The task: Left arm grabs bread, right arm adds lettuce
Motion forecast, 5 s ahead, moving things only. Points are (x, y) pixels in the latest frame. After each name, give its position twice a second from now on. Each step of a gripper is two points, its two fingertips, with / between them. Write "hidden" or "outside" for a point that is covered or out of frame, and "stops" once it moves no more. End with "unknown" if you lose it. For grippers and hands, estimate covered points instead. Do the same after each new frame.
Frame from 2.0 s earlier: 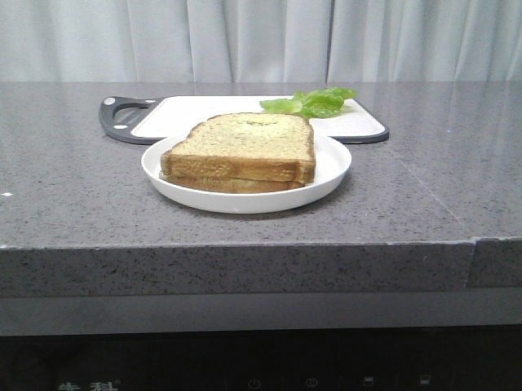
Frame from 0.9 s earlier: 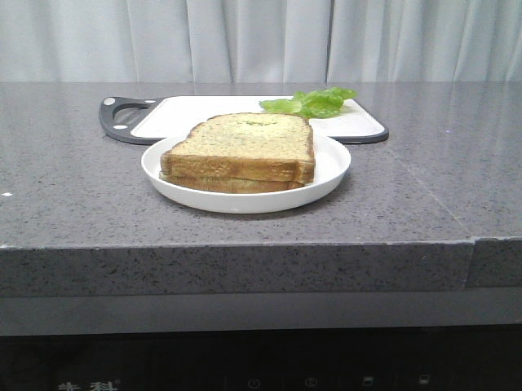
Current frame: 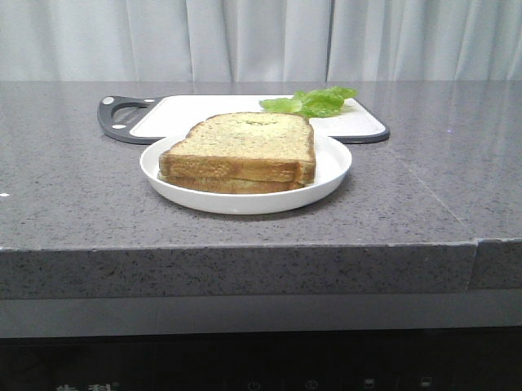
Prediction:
toasted bread slice: (243, 148) (243, 148) (243, 148) (243, 148) (243, 148) (245, 148) (248, 147) (244, 126) (236, 51) (132, 10) (55, 11)
robot's left gripper: outside outside outside (61, 2)/outside (199, 115)/(249, 107) (207, 123)/(248, 117) (216, 110)/(220, 109) (208, 52)/(211, 51) outside outside outside

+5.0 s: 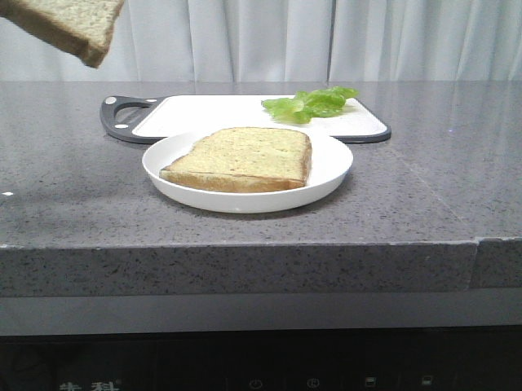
toasted bread slice: (55, 11) (43, 7) (36, 4) (35, 5) (34, 5) (34, 6) (34, 6) (34, 6) (34, 7) (34, 7) (44, 0)
green lettuce leaf: (310, 104) (310, 104) (309, 105) (308, 106) (309, 98) (304, 56) (268, 42) (253, 128) (253, 139) stops
robot's right gripper: outside (411, 35)/(453, 25) (320, 75)/(350, 64) (315, 97)/(336, 89) (325, 93)/(327, 91) (326, 31)/(329, 31) (295, 30)/(299, 30) (278, 104)/(282, 104) (260, 101)/(298, 96) outside outside

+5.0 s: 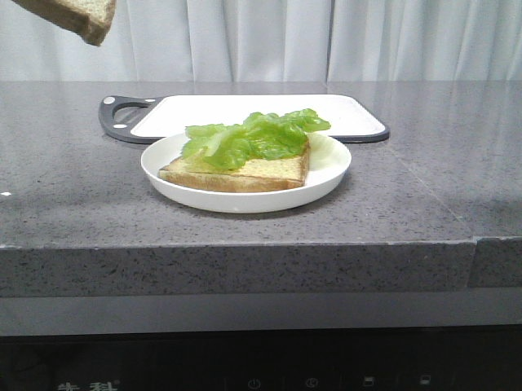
toasted bread slice: (44, 0) (44, 0) (125, 0) (216, 25) (236, 56) (238, 102) (241, 116) stops
robot's left gripper: outside outside outside outside outside (209, 54)/(210, 52) (197, 82)/(226, 51) outside outside outside outside

